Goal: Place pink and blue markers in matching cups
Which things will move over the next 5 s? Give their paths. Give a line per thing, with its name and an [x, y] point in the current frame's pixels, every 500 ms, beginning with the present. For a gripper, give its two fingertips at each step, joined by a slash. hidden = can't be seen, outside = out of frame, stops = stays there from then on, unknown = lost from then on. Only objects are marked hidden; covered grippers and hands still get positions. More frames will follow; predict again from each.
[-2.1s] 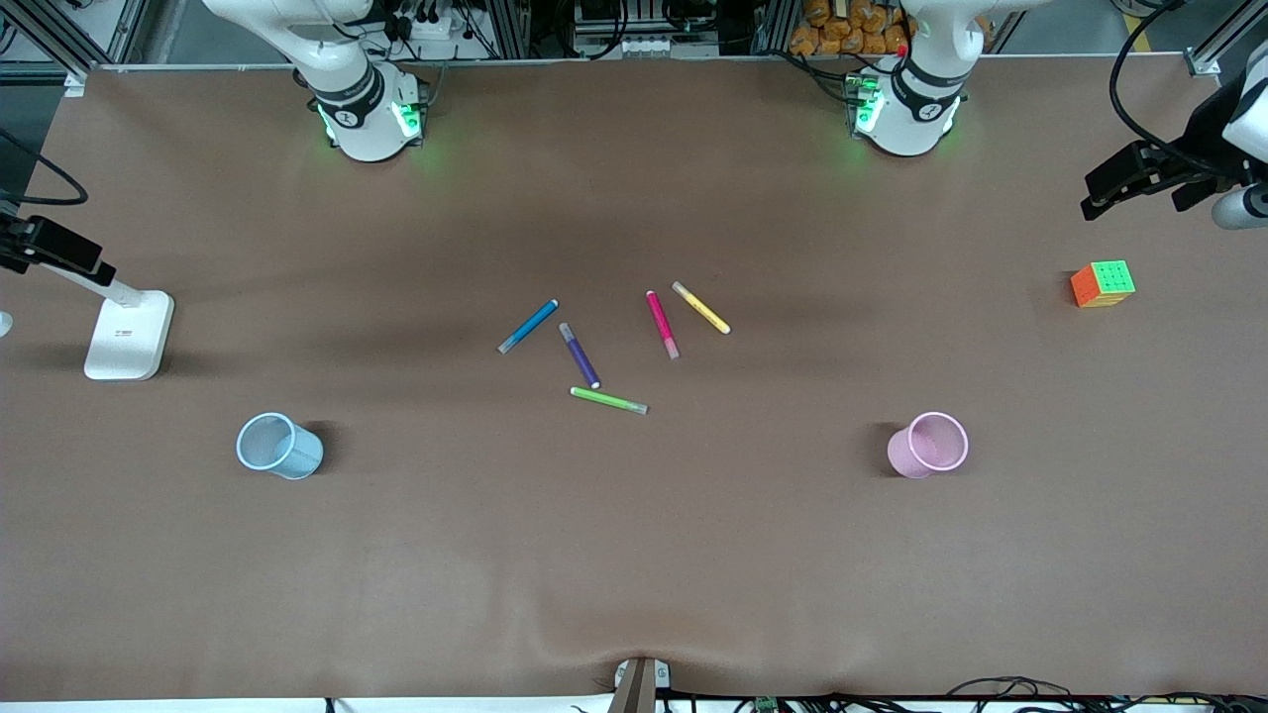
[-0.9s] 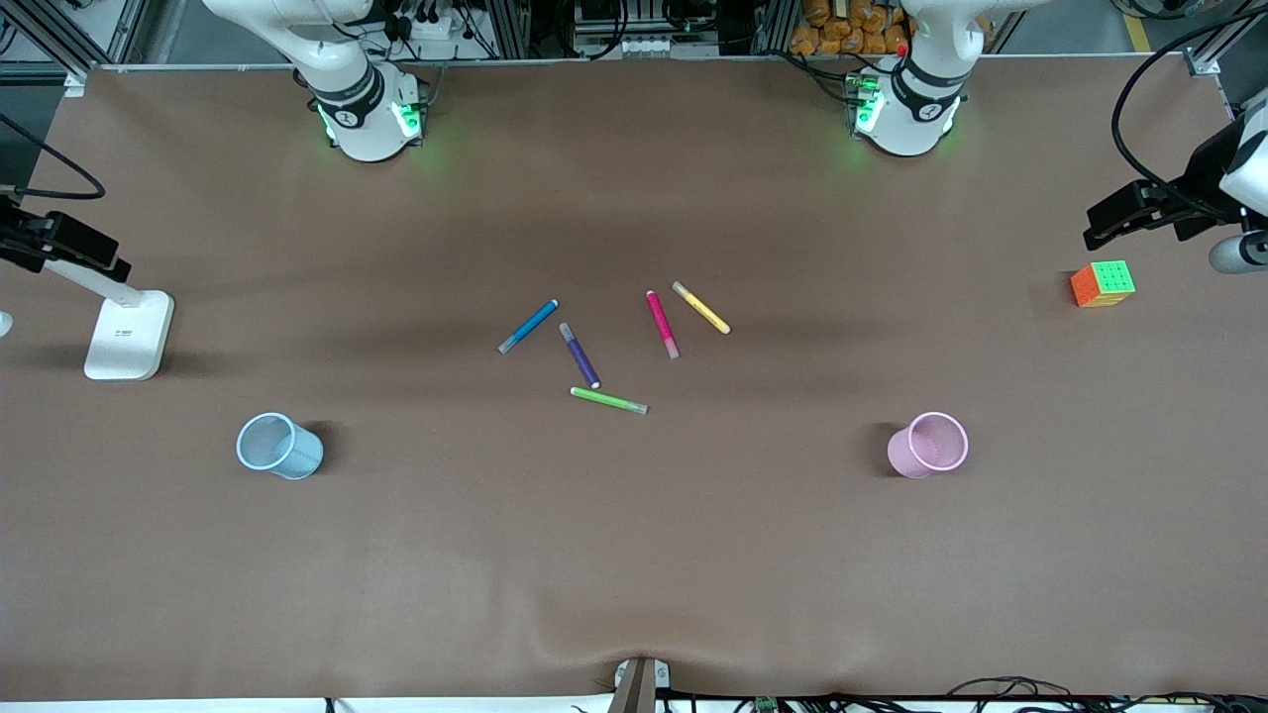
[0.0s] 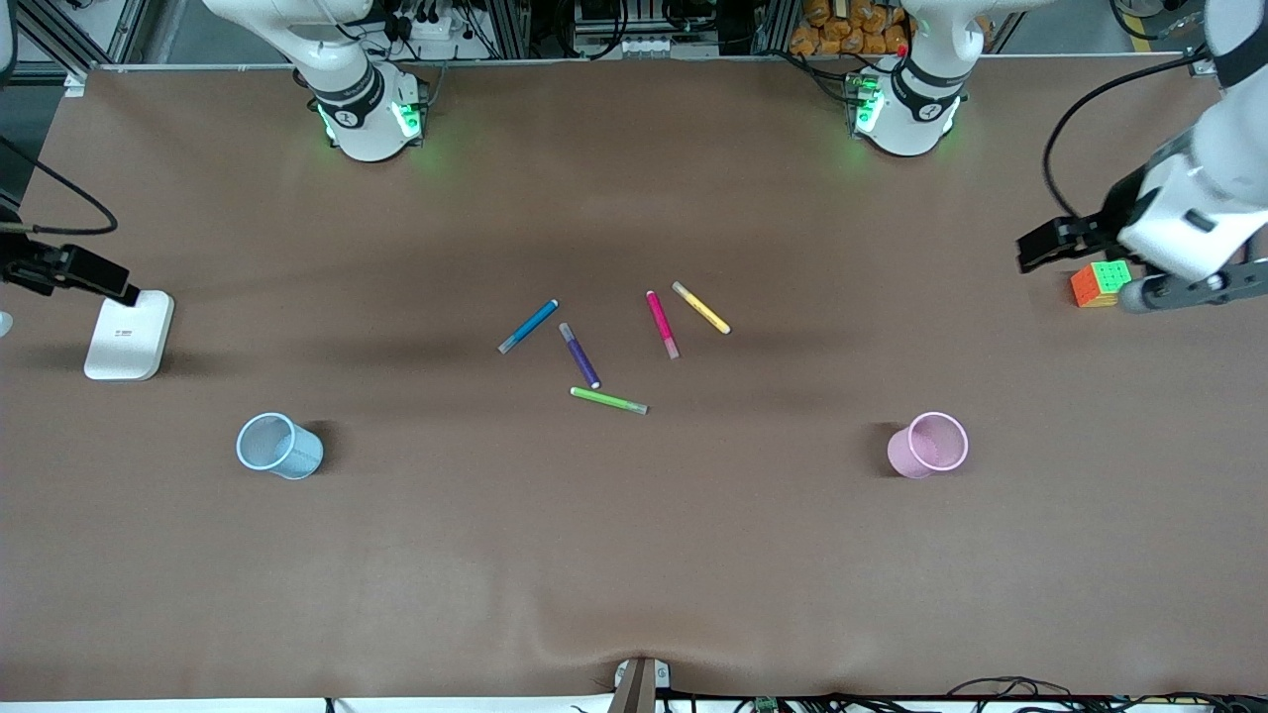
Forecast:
robot's left gripper: [1026, 269]/[1105, 257] [957, 291]/[1031, 277] [834, 313]/[900, 299] [749, 318]/[811, 310] [675, 313]/[732, 300] [648, 328]/[698, 307] [643, 341]/[691, 318] [647, 346]/[694, 326] [649, 344]/[688, 329] stops
robot's right gripper: [57, 289]/[134, 298] [49, 318]/[124, 330] [50, 329]/[116, 347] [97, 334]/[152, 363] [172, 318]/[219, 362] [205, 317]/[252, 362] [292, 313]/[336, 353] [343, 314]/[386, 357] [405, 309]/[443, 351] [463, 309]/[495, 348] [488, 334]/[506, 358]

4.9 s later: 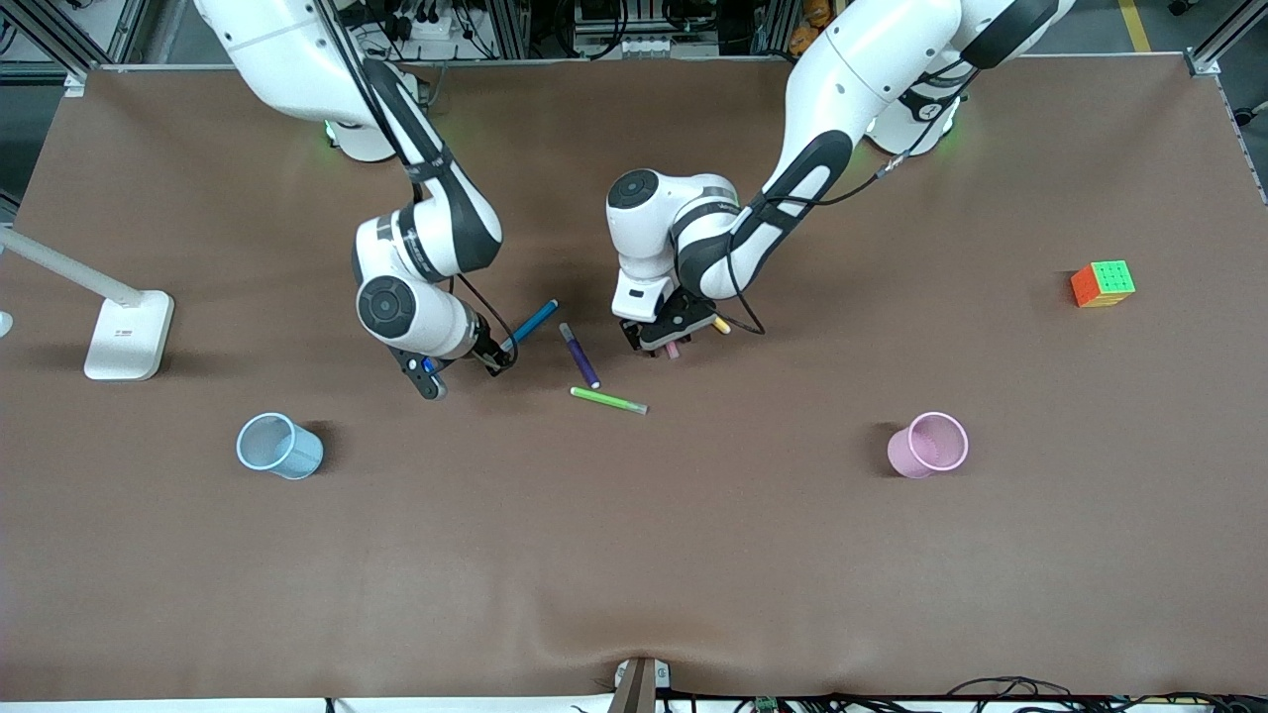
blue marker: [529, 327] [529, 327] [529, 327] [534, 329] [495, 328] [398, 359] [289, 395] [224, 438] hidden hidden hidden
pink marker: [662, 325] [662, 325] [667, 327] [695, 340] [781, 375] [895, 415] [955, 428] [972, 428] [987, 431] [991, 439] [981, 451]
robot's left gripper: [651, 352]/[684, 337] [655, 348]/[680, 336] [668, 345]/[676, 341] [696, 356]/[704, 351] [789, 391]/[797, 383] [903, 429]/[912, 421] [970, 439]/[978, 429] [989, 438]/[995, 428] [1004, 439]/[1010, 428] [1012, 448]/[1017, 437] [996, 460]/[1001, 449]
robot's right gripper: [486, 331]/[506, 357] [494, 337]/[509, 357] [507, 341]/[516, 353] [509, 342]/[514, 349] [471, 342]/[477, 349] [366, 383]/[374, 391] [245, 426]/[255, 434] [179, 472]/[190, 478] [169, 502]/[180, 509] [206, 494]/[215, 501] [218, 483]/[232, 493]

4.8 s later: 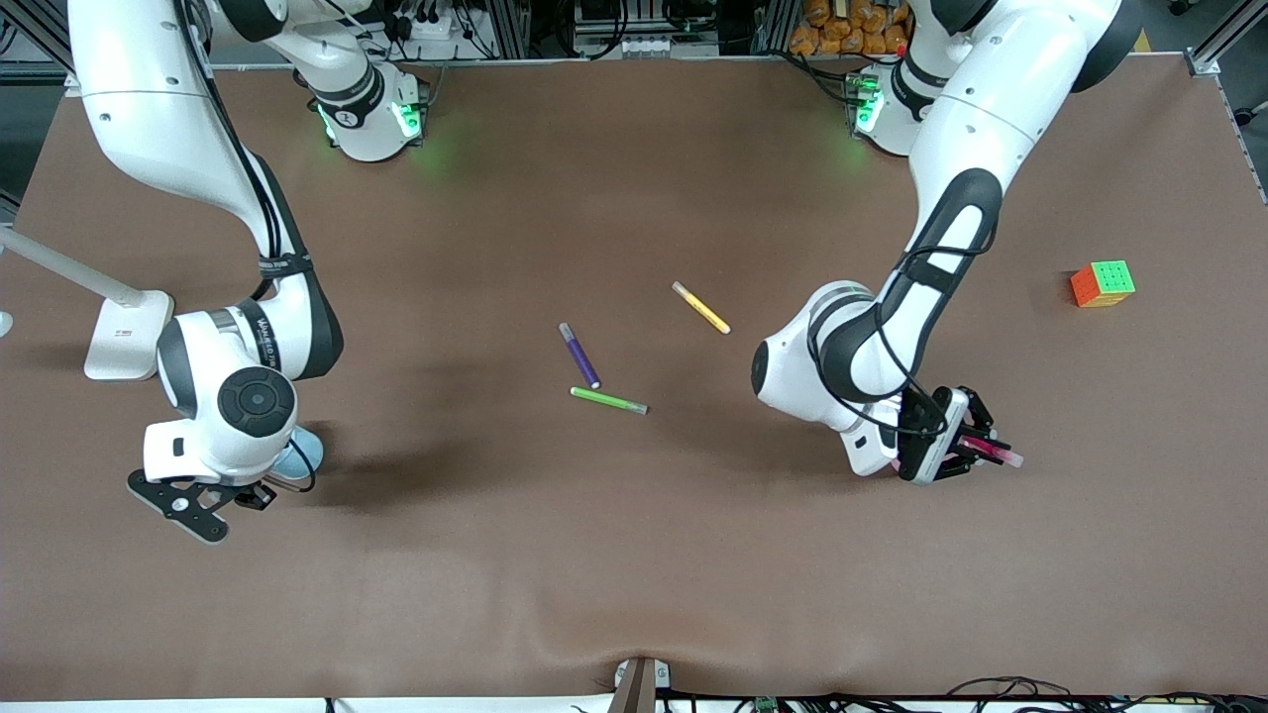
pink marker: [985, 450] [975, 453] [961, 447] [946, 441] stops
robot's left gripper: [1001, 458]/[1007, 447] [992, 461]/[997, 451] [980, 463]/[987, 449] [969, 475]/[995, 420] [964, 441]/[1002, 383] [959, 409]/[1008, 352] [948, 374]/[1006, 320] [946, 324]/[1012, 274] [960, 258]/[1039, 220] [973, 248]/[1055, 215] [1013, 242]/[1098, 215]
robot's right gripper: [214, 489]/[223, 496] [220, 475]/[247, 495] [185, 486]/[241, 523] [201, 504]/[264, 531] [139, 470]/[213, 486] [78, 395]/[149, 416] [40, 273]/[114, 293] [60, 288]/[126, 307] [44, 271]/[119, 288] [49, 250]/[126, 267] [49, 239]/[126, 253]

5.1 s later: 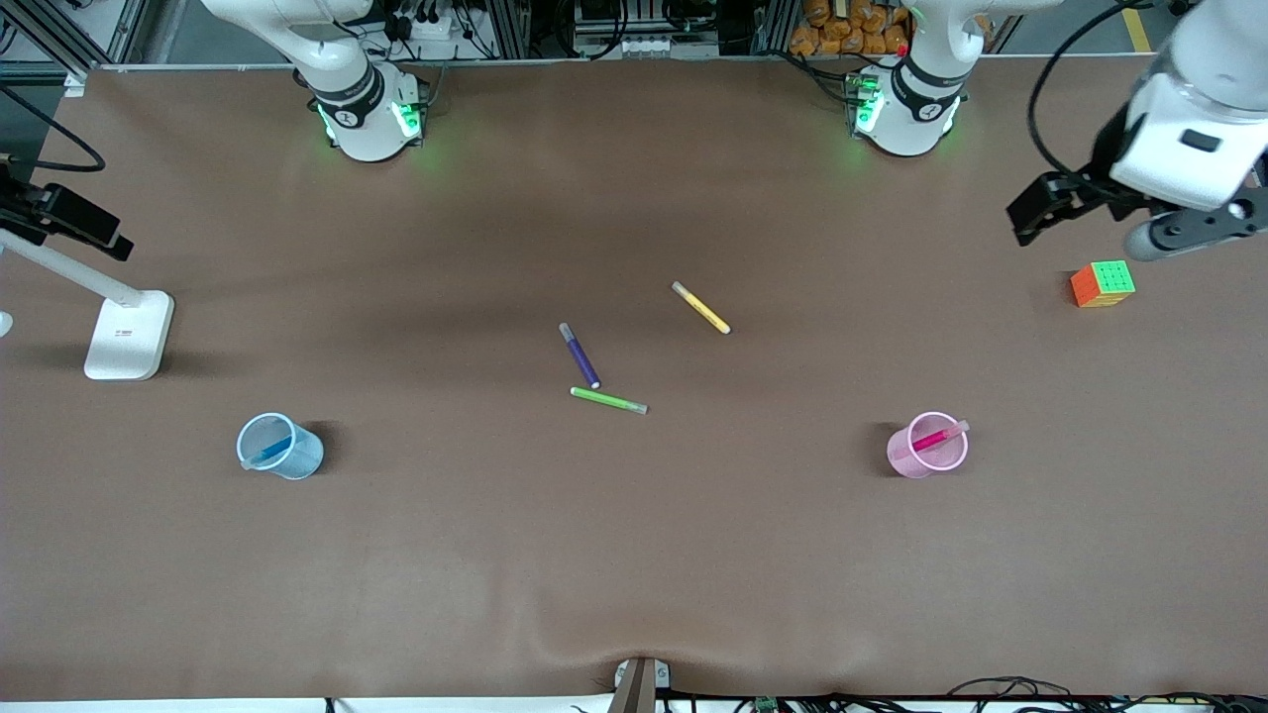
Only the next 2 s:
robot's left gripper: [1025, 242]/[1112, 217] [1065, 251]/[1148, 235] [1063, 237]/[1144, 222] [1078, 224]/[1163, 210] unknown

